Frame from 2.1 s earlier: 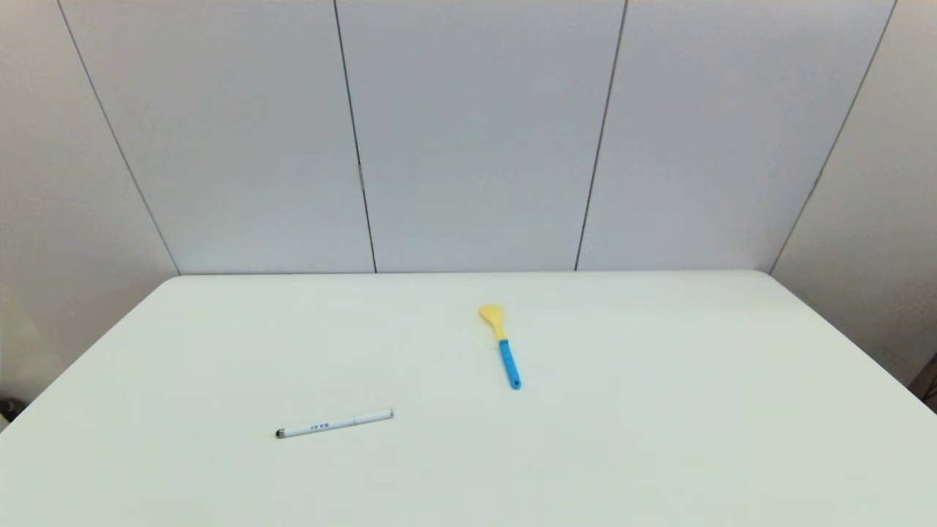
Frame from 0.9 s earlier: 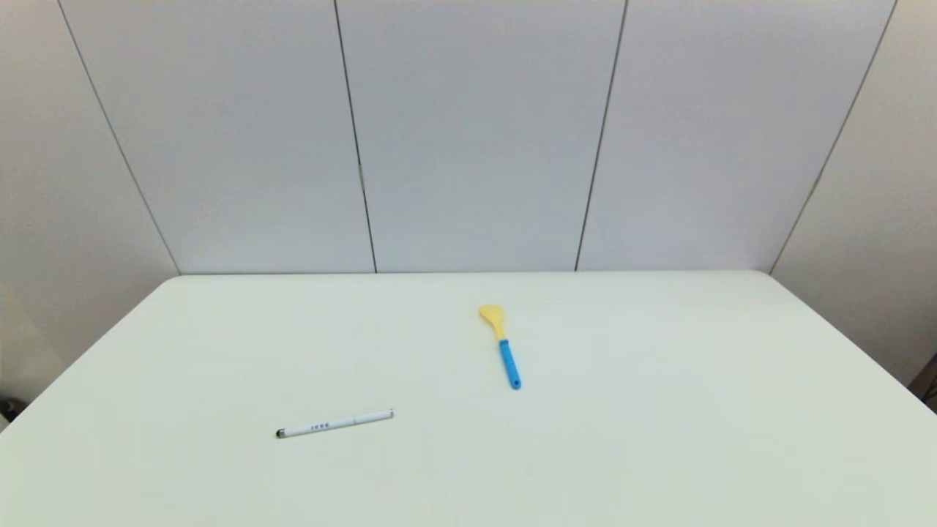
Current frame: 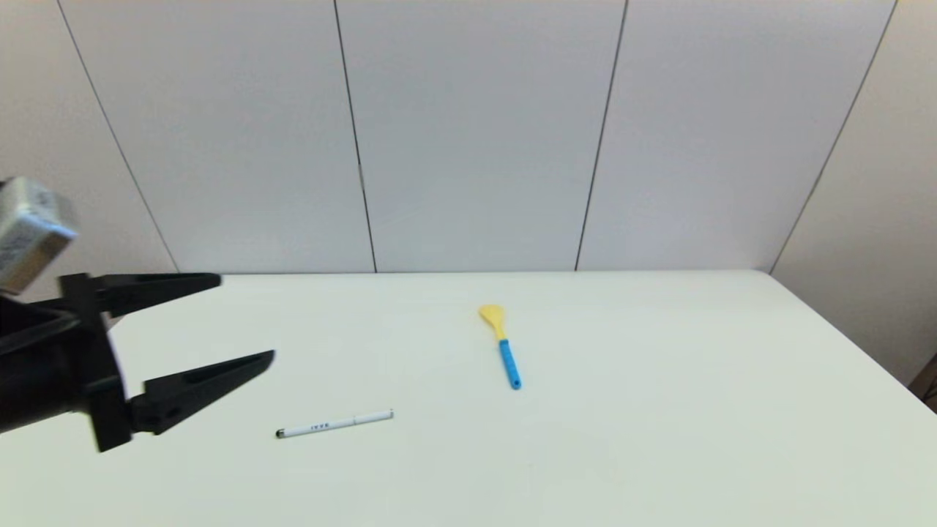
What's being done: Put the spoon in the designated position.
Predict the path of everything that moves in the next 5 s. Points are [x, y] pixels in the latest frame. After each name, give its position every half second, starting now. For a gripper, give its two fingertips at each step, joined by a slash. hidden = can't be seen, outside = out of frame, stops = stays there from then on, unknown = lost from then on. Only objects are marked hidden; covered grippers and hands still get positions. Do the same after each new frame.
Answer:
yellow spoon with blue handle: [502, 344] [502, 344] [502, 344] hidden hidden hidden [502, 344] hidden hidden hidden [355, 266]
black robot gripper: [221, 280]/[274, 356] [410, 306]/[460, 367] [448, 310]/[517, 340] [456, 336]/[529, 345] [463, 343]/[531, 349] [470, 348]/[533, 353] [477, 353]/[534, 357] [482, 336]/[523, 339] [487, 319]/[511, 322] [472, 298]/[484, 299] [348, 268]/[360, 272]

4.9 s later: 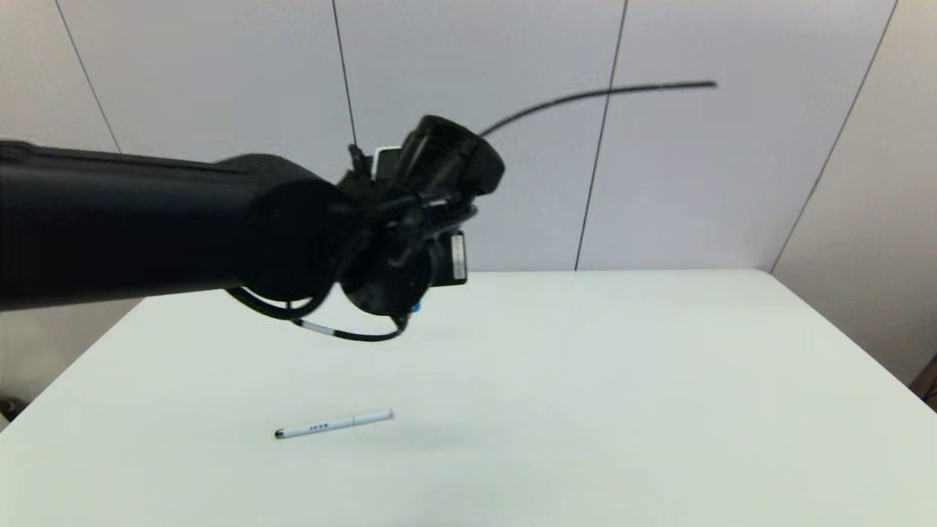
yellow spoon with blue handle: [411, 263] [199, 274] [151, 332] [168, 382] [192, 411] [214, 421] [232, 431] [236, 431] [235, 430] [234, 430] [244, 436]
black robot gripper: [406, 266]/[417, 269] [190, 273]/[203, 279] [148, 322]/[161, 330] [164, 374]/[178, 380] [187, 404]/[200, 410] [207, 415]/[220, 421] [224, 426]/[237, 432] [228, 426]/[242, 432] [227, 425]/[241, 430] [227, 423]/[240, 429] [205, 410]/[253, 429]

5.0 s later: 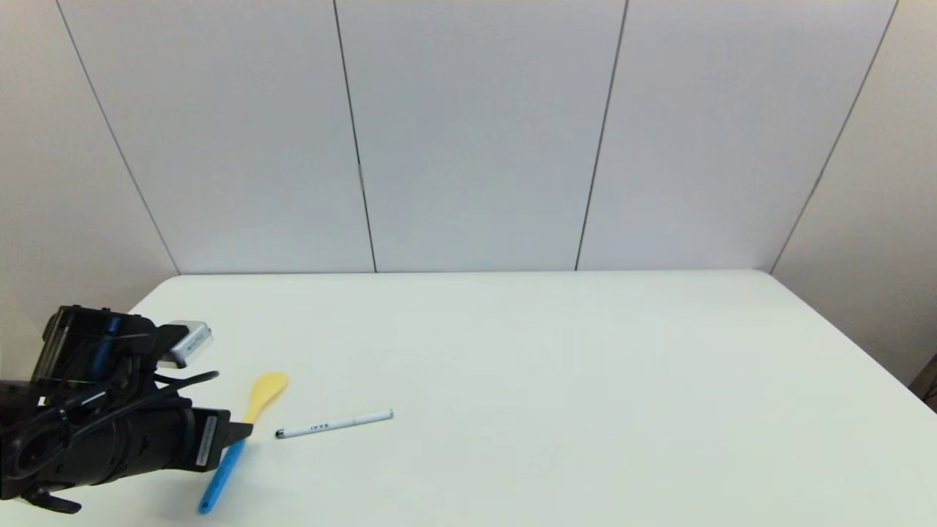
black robot gripper: [205, 410]/[253, 429] [180, 377]/[255, 403] [105, 423]/[192, 447] [26, 474]/[125, 497] outside outside outside outside outside outside outside

